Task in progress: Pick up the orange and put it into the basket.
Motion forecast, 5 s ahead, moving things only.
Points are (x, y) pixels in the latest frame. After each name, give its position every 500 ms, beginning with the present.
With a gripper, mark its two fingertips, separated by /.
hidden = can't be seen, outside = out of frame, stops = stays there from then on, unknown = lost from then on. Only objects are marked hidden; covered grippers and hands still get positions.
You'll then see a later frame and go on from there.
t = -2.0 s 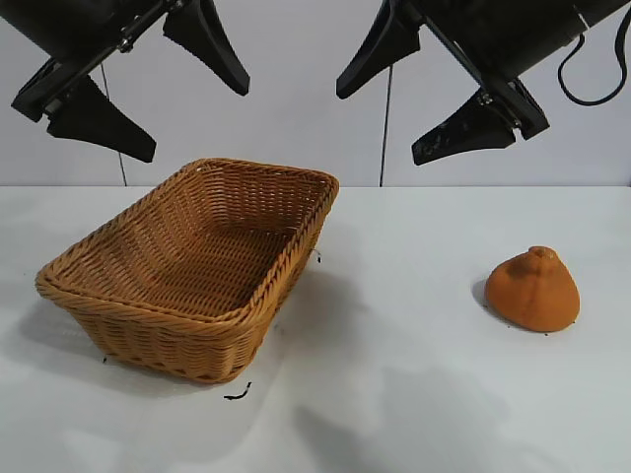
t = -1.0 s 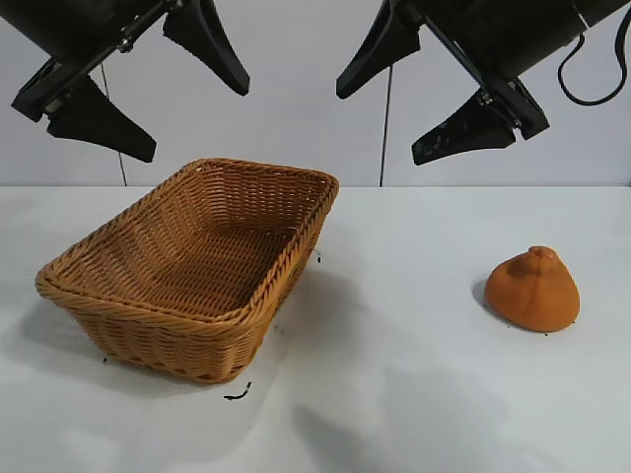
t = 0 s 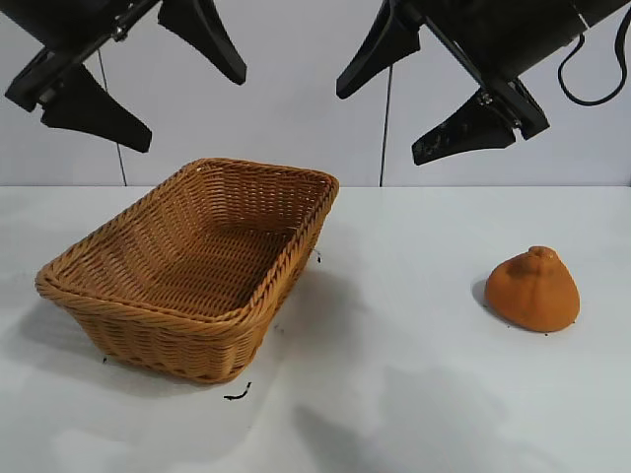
wicker basket: (187, 269) (187, 269) (187, 269) (187, 269) (187, 269) (190, 266) (197, 260) (212, 236) (242, 227) (258, 265) (254, 272)
left gripper: (147, 149)/(243, 82) (86, 198)/(201, 112) (45, 252)/(167, 153) (64, 322)/(163, 227) (81, 382)/(163, 290) (98, 389)/(159, 313) (116, 347)/(144, 303) (112, 289)/(123, 268) (102, 256)/(118, 246) (116, 276)/(136, 275) (97, 286)/(171, 282)

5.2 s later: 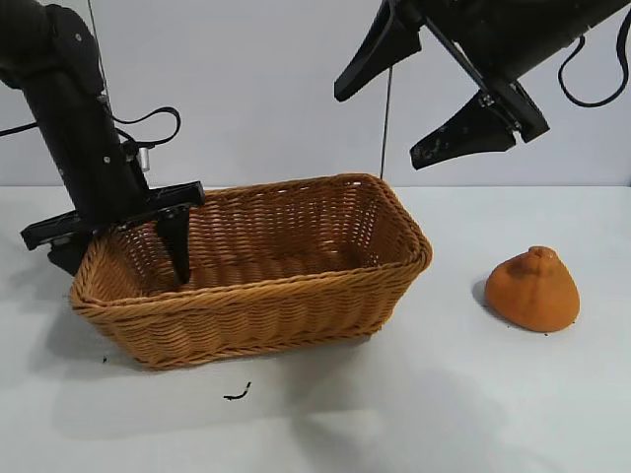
orange: (532, 291) (532, 291) (532, 291) (532, 291) (532, 291) (532, 291) (532, 291) (532, 291) (532, 291) (532, 291) (538, 249)
left gripper: (87, 288)/(184, 282) (97, 214)/(190, 189) (70, 161)/(166, 150) (0, 101)/(31, 90) outside outside outside outside outside outside outside
right gripper: (337, 100)/(413, 166) (337, 100)/(413, 166) (337, 100)/(413, 166) (337, 100)/(413, 166) (337, 100)/(413, 166) (337, 100)/(413, 166) (337, 100)/(413, 166) (397, 108)/(483, 146) (498, 166)/(588, 184) (497, 260)/(585, 273) (514, 246)/(576, 247)

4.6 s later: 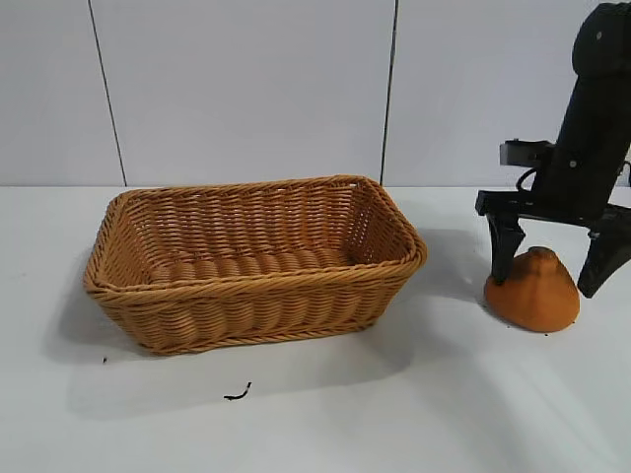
orange: (532, 291) (540, 233) (507, 154) (392, 99) (288, 187) (272, 252) (275, 264) stops
right gripper: (498, 283)/(586, 295) (521, 232)/(573, 228) (497, 157)/(531, 144) (383, 103)/(418, 89) (280, 191)/(310, 176) (237, 249)/(302, 236) (267, 204)/(358, 192) (383, 157)/(475, 152) (476, 149)/(572, 151) (561, 175)/(625, 183) outside

